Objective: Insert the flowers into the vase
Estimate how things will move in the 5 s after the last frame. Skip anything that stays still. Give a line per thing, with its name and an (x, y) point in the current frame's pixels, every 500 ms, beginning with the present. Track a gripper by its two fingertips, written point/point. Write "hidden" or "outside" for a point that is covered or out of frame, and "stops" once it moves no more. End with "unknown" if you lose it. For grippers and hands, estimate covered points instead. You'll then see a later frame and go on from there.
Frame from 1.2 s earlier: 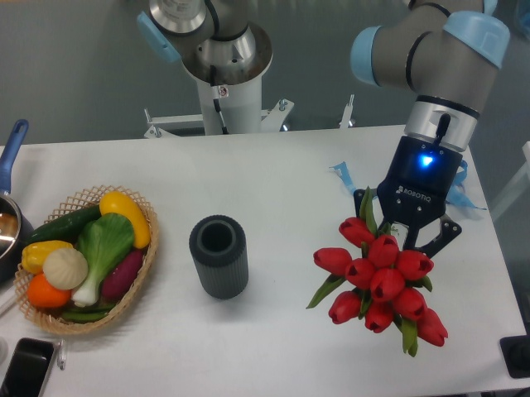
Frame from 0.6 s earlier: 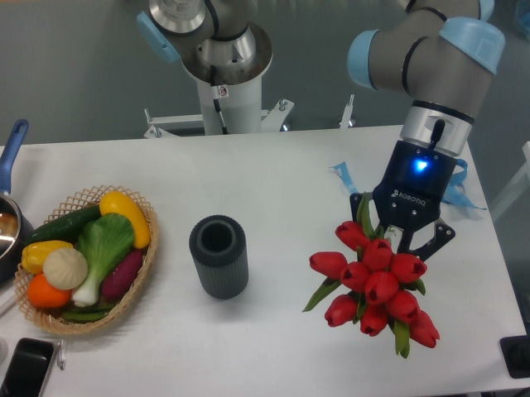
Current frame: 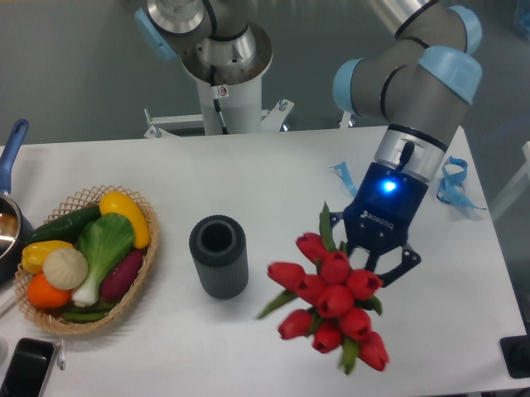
red tulip bouquet: (330, 295) (280, 248) (230, 201) (189, 167) (182, 184) (181, 201) (196, 214) (201, 217) (202, 220) (204, 221) (198, 216)
gripper: (355, 310)/(334, 300) (282, 258)/(264, 241) (229, 208)/(212, 191) (194, 207)/(179, 189) (186, 217)/(173, 200) (188, 235)/(176, 219) (208, 243)/(195, 228) (209, 246)/(197, 231) (213, 251)/(200, 234) (225, 257)/(200, 227) (245, 253)/(210, 218)

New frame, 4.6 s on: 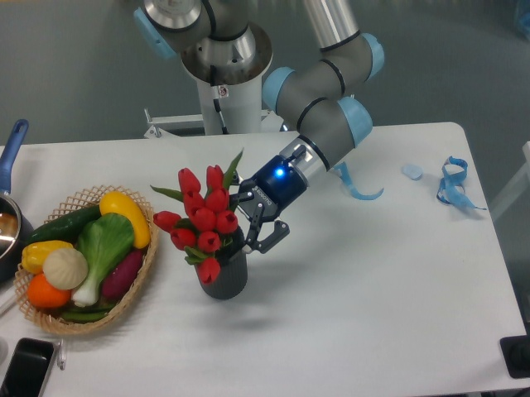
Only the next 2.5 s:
red tulip bouquet: (204, 222) (197, 214) (191, 209) stops
gripper: (228, 257)/(200, 225) (253, 253)/(218, 220) (367, 226)/(319, 206) (479, 199)/(415, 187) (496, 161)/(437, 138) (499, 135)/(450, 107)

